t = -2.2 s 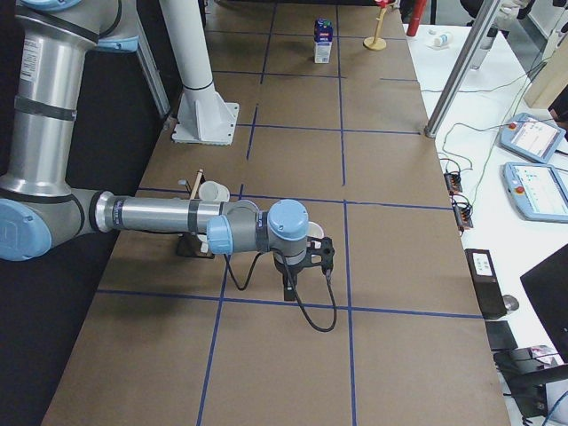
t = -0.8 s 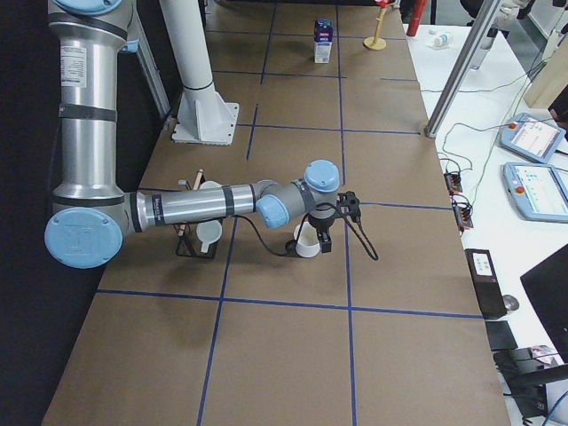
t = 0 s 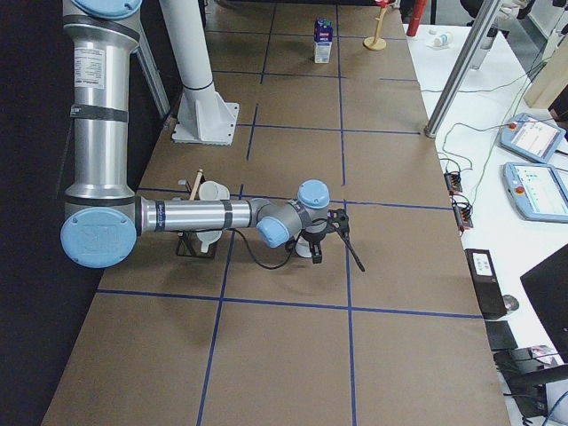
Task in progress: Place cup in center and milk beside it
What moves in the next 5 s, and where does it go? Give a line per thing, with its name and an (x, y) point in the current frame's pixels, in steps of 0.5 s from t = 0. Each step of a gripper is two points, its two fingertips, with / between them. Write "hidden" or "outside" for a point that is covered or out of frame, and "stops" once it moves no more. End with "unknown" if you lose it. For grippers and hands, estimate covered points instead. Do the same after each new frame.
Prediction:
white cup with dark handle: (306, 241) (318, 207) (329, 173) (337, 144) (332, 136) (326, 128) stops
robot's left gripper: outside outside outside outside outside outside outside outside outside outside outside/(327, 6)
robot's right gripper: (312, 239)/(316, 261) (314, 244)/(315, 248) (333, 200)/(333, 201) (340, 145)/(340, 146) (329, 131)/(329, 132) (325, 130)/(324, 131) (337, 121)/(335, 132) (358, 140)/(359, 158) (352, 202)/(360, 226) (309, 249)/(315, 278) (300, 254)/(304, 284)

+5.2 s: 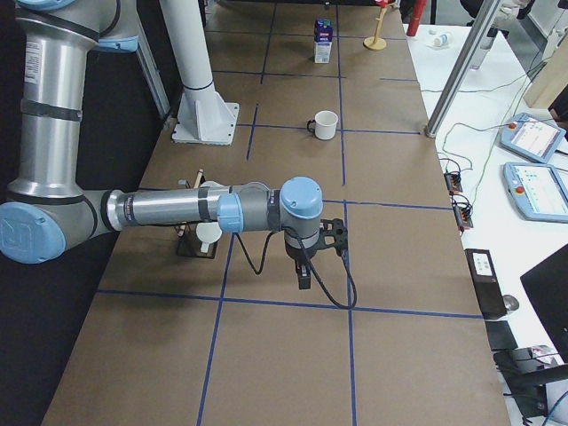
blue and white milk carton: (323, 41) (323, 41) (323, 41) (324, 41) (326, 42) (327, 57) (327, 75) (328, 92) (330, 96) (333, 99) (335, 100)
robot's left gripper: (326, 3)/(328, 10) (326, 12)/(329, 20) (326, 19)/(328, 27) (327, 24)/(328, 31) (330, 27)/(331, 31) (338, 36)/(339, 40) (338, 67)/(340, 72) (332, 81)/(334, 86) (333, 85)/(334, 91) (332, 80)/(334, 91) (333, 55)/(333, 67)

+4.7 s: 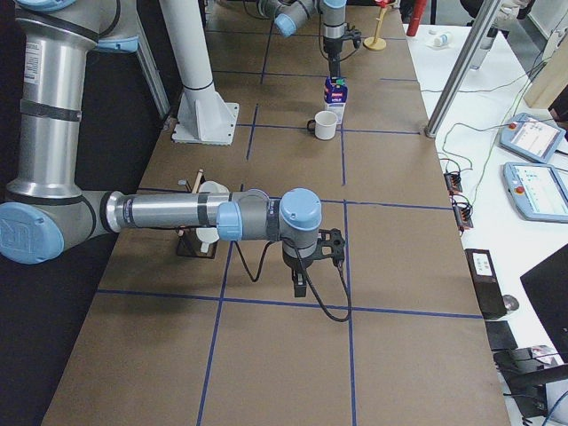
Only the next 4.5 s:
robot's left gripper: (332, 71)/(333, 83) (334, 39)/(332, 50) (333, 4)/(327, 13) outside outside/(300, 2) stops
robot's right gripper: (297, 261)/(299, 291) (295, 263)/(297, 294) (292, 269)/(293, 300) (292, 270)/(292, 301) (292, 270)/(292, 300) (292, 269)/(293, 300) stops

